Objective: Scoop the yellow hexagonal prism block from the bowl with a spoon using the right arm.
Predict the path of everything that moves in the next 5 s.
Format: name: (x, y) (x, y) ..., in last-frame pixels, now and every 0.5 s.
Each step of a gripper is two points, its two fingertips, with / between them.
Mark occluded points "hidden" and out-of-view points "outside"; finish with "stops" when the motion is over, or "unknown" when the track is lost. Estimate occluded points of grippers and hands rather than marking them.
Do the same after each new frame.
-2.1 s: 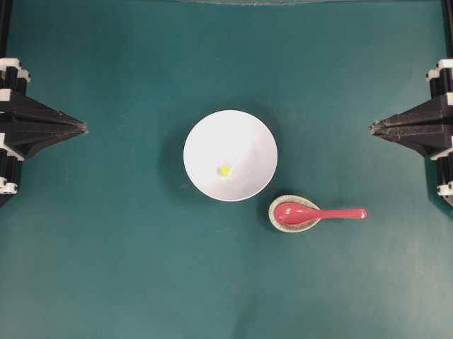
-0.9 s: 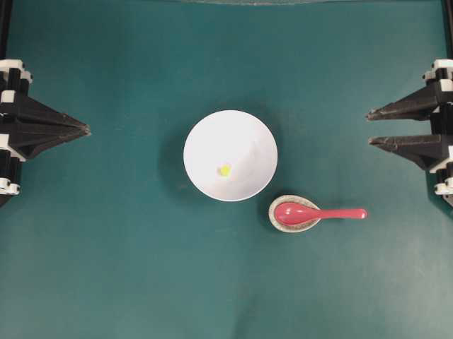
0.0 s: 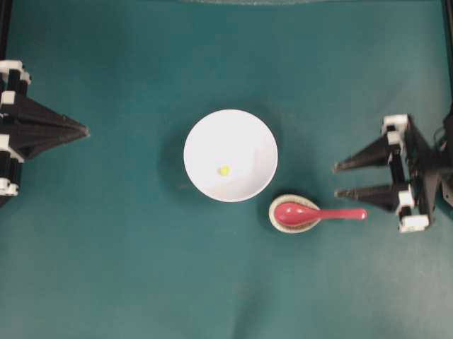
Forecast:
red spoon: (316, 213) (316, 213) (316, 213) (316, 213) (316, 213) (316, 213) (316, 213) (316, 213) (316, 213) (316, 214) (313, 204)
robot's right gripper: (346, 204)/(339, 160) (340, 227)/(336, 187) (338, 232)/(335, 193) (338, 233)/(335, 195) (334, 235)/(332, 197) (334, 232)/(332, 194) (333, 232)/(331, 196) (332, 231)/(331, 195) (331, 224)/(330, 199) (331, 224)/(330, 199) (336, 224)/(334, 198)

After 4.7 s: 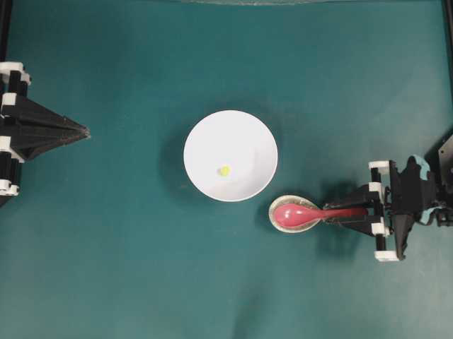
red spoon: (316, 215) (312, 197) (300, 164) (283, 142) (273, 144) (267, 154) (261, 164) (253, 164) (235, 155) (231, 149) (245, 151)
yellow hexagonal block: (224, 170) (224, 170) (224, 170) (224, 170) (224, 170) (224, 170) (224, 170) (223, 168) (211, 148) (230, 160) (232, 162)
robot's left gripper: (83, 130)/(83, 137) (83, 130)/(83, 137) (77, 128)/(76, 135) (71, 126)/(70, 133) stops
robot's right gripper: (332, 225)/(331, 200) (335, 216)/(333, 190) (320, 175)/(320, 148) (308, 142)/(310, 118) (281, 152)/(283, 129) (280, 152)/(284, 130) (266, 168)/(269, 146) (256, 167)/(260, 145) (238, 158)/(242, 136) (235, 152)/(240, 129) (267, 162)/(270, 138)

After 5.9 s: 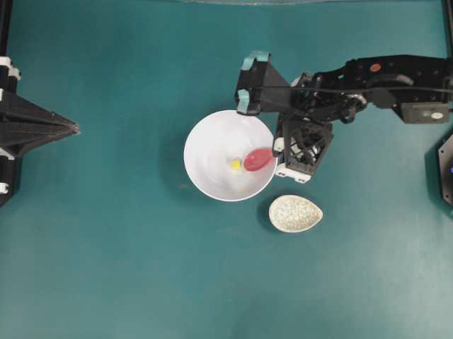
red spoon: (270, 155) (249, 156) (229, 154) (234, 153) (240, 146) (238, 140) (242, 131) (249, 124) (253, 122) stops
yellow hexagonal block: (236, 165) (219, 161) (201, 158) (206, 154) (213, 147) (212, 140) (212, 131) (217, 123) (219, 121) stops
robot's right gripper: (274, 159)/(278, 136) (244, 159)/(248, 136) (227, 156)/(233, 133) (239, 161)/(245, 138) (255, 155)/(260, 132) (253, 150)/(258, 125) (258, 141)/(263, 115) (273, 135)/(277, 108) stops

